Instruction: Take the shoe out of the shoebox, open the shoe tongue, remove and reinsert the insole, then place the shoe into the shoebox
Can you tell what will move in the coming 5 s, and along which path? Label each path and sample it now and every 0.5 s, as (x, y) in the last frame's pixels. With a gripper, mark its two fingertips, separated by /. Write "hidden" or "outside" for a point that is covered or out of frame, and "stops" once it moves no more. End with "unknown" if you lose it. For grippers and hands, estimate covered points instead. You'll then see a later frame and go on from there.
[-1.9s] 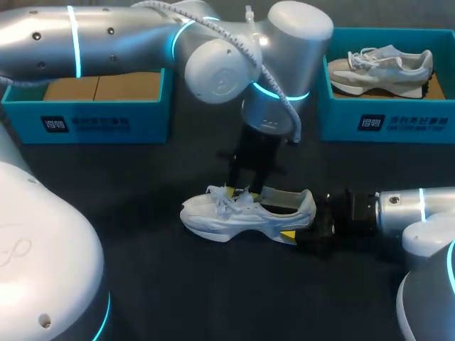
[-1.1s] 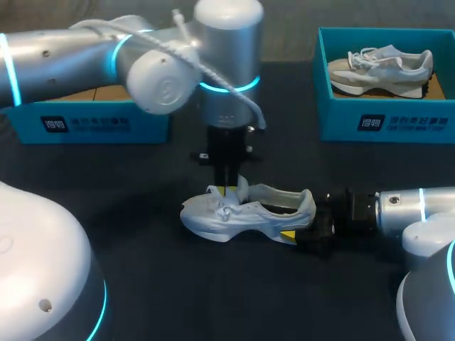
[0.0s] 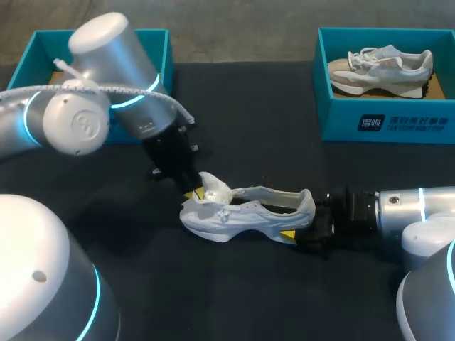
robot's left gripper: (198, 196)/(200, 196) (189, 198)/(202, 192) (187, 168)/(221, 161) (212, 144)/(226, 147) (233, 141)/(233, 141) (237, 141)/(237, 142) (255, 156)/(255, 157) (266, 182)/(266, 182) (262, 195)/(262, 196) stops

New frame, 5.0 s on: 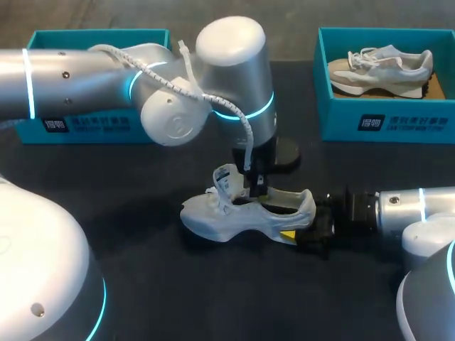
robot's left gripper: (263, 195)/(263, 196) (263, 197)/(263, 197) (261, 206)/(261, 207) (258, 219)/(258, 220) (258, 226)/(258, 226) (260, 224)/(260, 224) (262, 214)/(261, 226) (264, 210)/(263, 222) (263, 206)/(263, 216) (265, 206)/(265, 209) (262, 199)/(262, 201)

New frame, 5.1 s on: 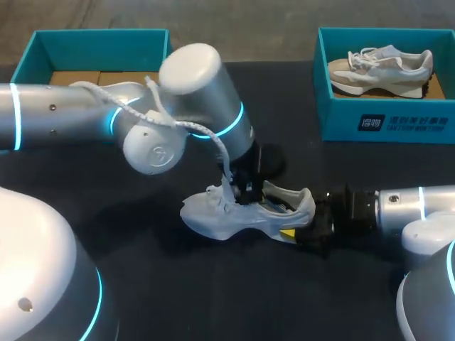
robot's left gripper: (261, 198)/(261, 200) (259, 192)/(259, 195) (256, 188)/(256, 190) (255, 189)/(254, 195) (262, 185)/(260, 198) (266, 187)/(262, 207) (271, 190)/(265, 210) (275, 193)/(269, 211) (281, 191)/(275, 207) (282, 192)/(278, 203) (282, 197)/(281, 198)

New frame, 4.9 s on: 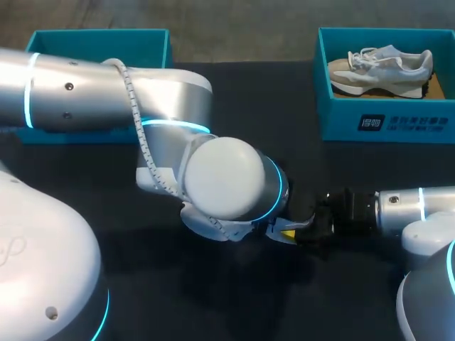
robot's left gripper: (282, 197)/(282, 199) (277, 193)/(277, 194) (277, 190)/(277, 191) (286, 191)/(286, 192) (296, 195)/(296, 197) (298, 192)/(298, 202) (288, 190)/(287, 207) (282, 183)/(282, 213) (286, 184)/(286, 209) (288, 188)/(289, 204) (288, 195)/(288, 197)

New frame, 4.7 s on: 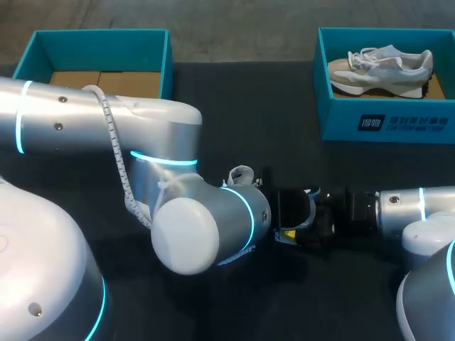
blue and black insole: (267, 200) (272, 199) (280, 197) (291, 189) (302, 180) (306, 168) (306, 158) (303, 149) (303, 134) (303, 118) (301, 106)
robot's left gripper: (287, 193)/(288, 198) (292, 194)/(293, 196) (301, 191)/(301, 193) (313, 180)/(313, 182) (325, 163)/(325, 165) (331, 146)/(332, 149) (331, 136)/(332, 139) (334, 123)/(335, 125) (330, 110)/(331, 112) (325, 91)/(325, 93) (331, 77)/(331, 79)

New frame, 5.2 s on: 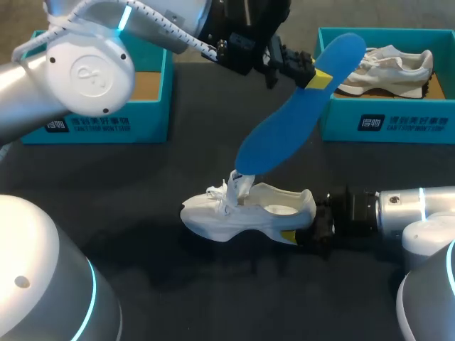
blue and black insole: (299, 109) (303, 103) (306, 91) (320, 83) (324, 78) (317, 73) (317, 68) (311, 75) stops
robot's left gripper: (327, 79)/(328, 81) (329, 68)/(330, 69) (327, 48)/(327, 50) (342, 16)/(343, 16) (347, 9)/(347, 10) outside outside outside stops
robot's right gripper: (282, 233)/(286, 207) (282, 233)/(286, 207) (282, 233)/(286, 207) (282, 233)/(286, 207) (282, 233)/(286, 207) (282, 233)/(286, 207) (282, 233)/(286, 207) (282, 233)/(286, 207) (282, 233)/(286, 207) (287, 233)/(293, 204) (306, 232)/(313, 201)

